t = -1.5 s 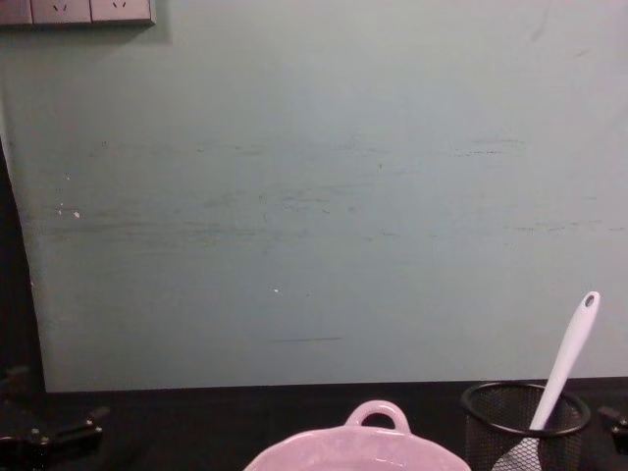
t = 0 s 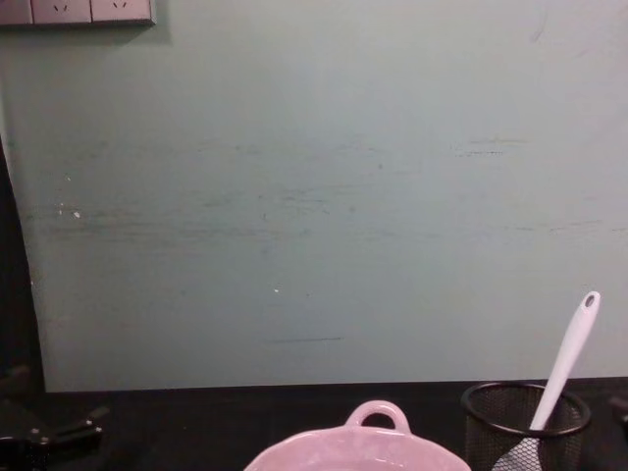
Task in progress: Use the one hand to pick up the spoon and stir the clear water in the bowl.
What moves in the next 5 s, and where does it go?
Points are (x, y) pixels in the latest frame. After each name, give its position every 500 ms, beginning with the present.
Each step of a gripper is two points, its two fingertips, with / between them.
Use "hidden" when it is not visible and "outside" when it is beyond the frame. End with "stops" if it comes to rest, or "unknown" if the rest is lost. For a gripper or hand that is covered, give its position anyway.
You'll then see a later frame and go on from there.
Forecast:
white spatula spoon: (546, 408) (546, 408) (546, 408) (546, 408) (545, 403) (543, 388) (539, 346) (534, 285) (525, 231) (525, 218) (502, 213)
robot's right gripper: (614, 409)/outside outside (550, 333)/(599, 362) (533, 312)/(569, 342) (556, 307)/(571, 321) (558, 284)/(563, 289) (515, 234)/(522, 235) (492, 169)/(499, 170) (480, 109)/(487, 109) (487, 89)/(494, 90) (489, 87)/(496, 88)

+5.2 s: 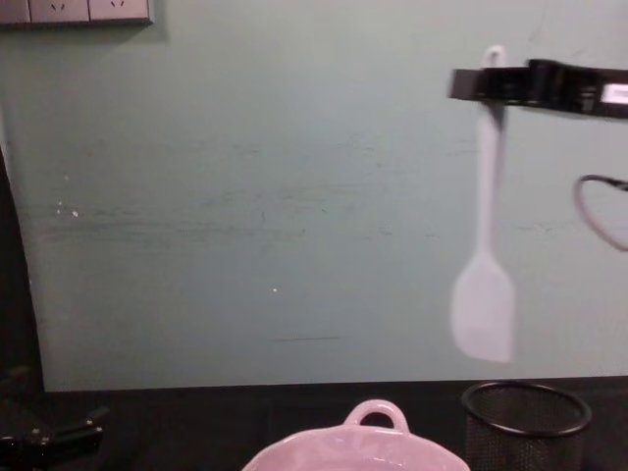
white spatula spoon: (487, 213) (410, 292) (333, 371) (325, 416) (294, 396) (309, 401) (324, 406) (331, 407) (309, 390) (299, 387) (292, 387)
robot's right gripper: (455, 85)/(461, 86) (317, 147)/(323, 147) (289, 253)/(295, 251) (278, 298)/(284, 294) (256, 283)/(262, 281) (312, 261)/(318, 260) (328, 285)/(333, 283) (275, 294)/(282, 292) (250, 282)/(257, 279) (315, 267)/(323, 264) (311, 274)/(318, 272)

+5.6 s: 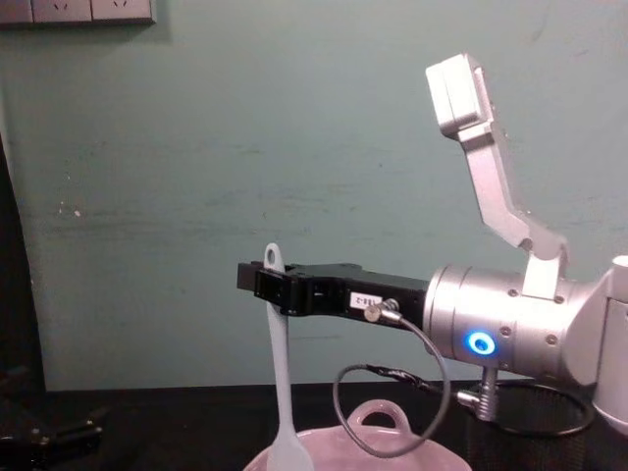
white spatula spoon: (283, 387) (332, 378) (350, 381) (321, 401) (332, 384) (350, 375) (376, 387) (341, 387) (306, 388) (342, 390) (362, 400)
robot's right gripper: (245, 274)/(253, 272) (300, 256)/(307, 255) (326, 267)/(334, 265) (282, 283)/(290, 281) (257, 270)/(265, 268) (326, 263)/(333, 262) (343, 271)/(351, 270) (295, 289)/(303, 288) (259, 282)/(267, 280) (319, 269)/(326, 268) (339, 283)/(346, 281)

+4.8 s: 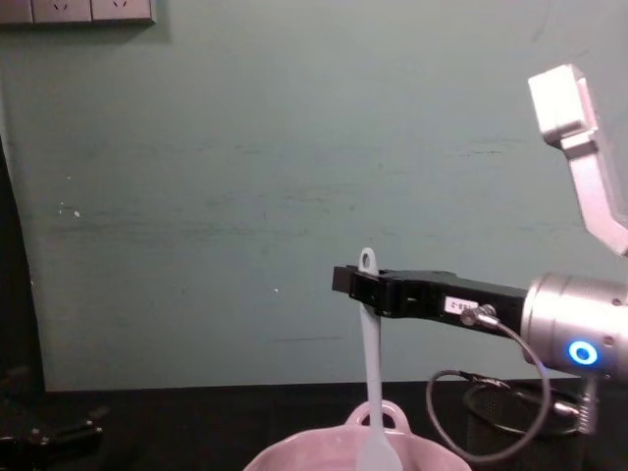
white spatula spoon: (374, 392) (344, 411) (302, 402) (336, 385) (392, 386) (353, 397) (294, 399) (316, 390) (373, 378) (407, 317) (443, 234)
robot's right gripper: (340, 276)/(347, 275) (314, 294)/(322, 292) (259, 287)/(267, 286) (307, 268)/(315, 267) (365, 272)/(372, 272) (323, 284)/(331, 282) (250, 283)/(258, 282) (281, 277)/(289, 276) (348, 274)/(355, 274) (391, 201)/(398, 202) (431, 101)/(438, 103)

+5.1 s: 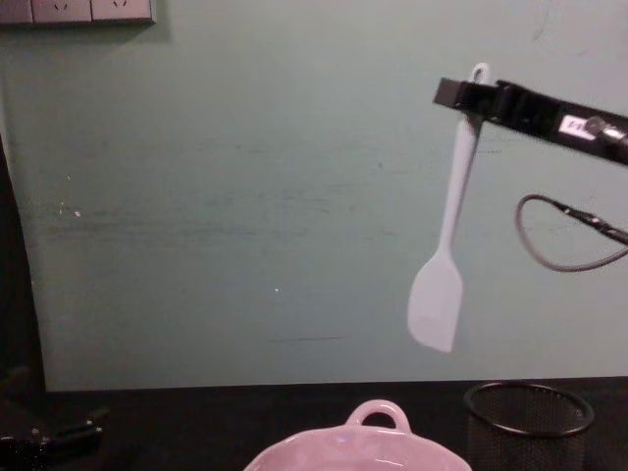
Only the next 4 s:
white spatula spoon: (450, 216) (508, 233) (535, 312) (526, 367) (526, 391) (547, 406) (559, 408) stops
robot's right gripper: (442, 93)/(449, 95) (500, 108)/(507, 110) (521, 185)/(528, 187) (517, 247)/(523, 248) (525, 275)/(531, 278) (544, 271)/(569, 285) (576, 288)/(624, 314) (602, 342)/outside (626, 376)/outside

